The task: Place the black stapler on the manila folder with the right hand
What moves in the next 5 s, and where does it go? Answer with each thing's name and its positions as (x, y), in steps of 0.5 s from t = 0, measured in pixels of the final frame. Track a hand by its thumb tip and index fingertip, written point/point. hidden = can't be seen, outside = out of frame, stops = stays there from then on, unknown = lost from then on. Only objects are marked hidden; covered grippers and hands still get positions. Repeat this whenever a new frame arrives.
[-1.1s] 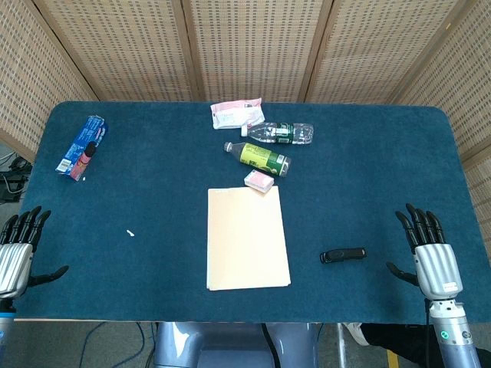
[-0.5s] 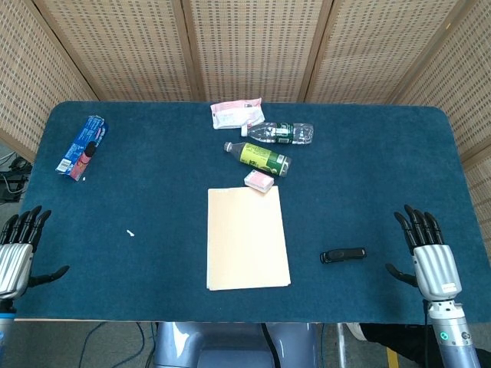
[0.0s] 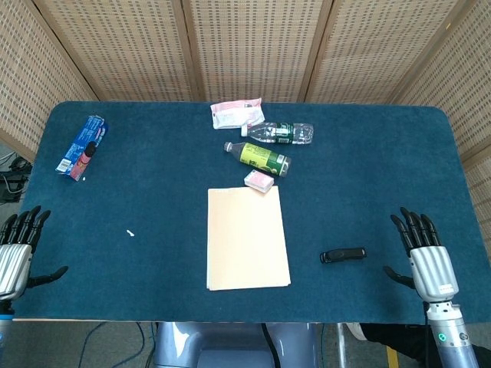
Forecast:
black stapler: (343, 255) (343, 255) (343, 255) (343, 255) (342, 255) (335, 248) (290, 242) (251, 245) (246, 249) stops
left robot hand: (67, 268)/(49, 212) (68, 268)/(51, 212) (68, 268)/(51, 212) (68, 268)/(51, 212) (66, 268)/(50, 212) (64, 268)/(45, 211) (60, 268)/(40, 211) (56, 268)/(34, 210) (56, 268)/(33, 210) (58, 269)/(37, 211) (62, 269)/(42, 212)
right robot hand: (384, 268)/(391, 216) (367, 268)/(369, 215) (346, 271)/(343, 229) (343, 268)/(340, 233) (336, 268)/(333, 239) (330, 257)/(328, 238) (284, 249)/(281, 229) (245, 253)/(241, 233) (241, 256)/(232, 229) (272, 256)/(258, 212) (311, 251)/(300, 202)

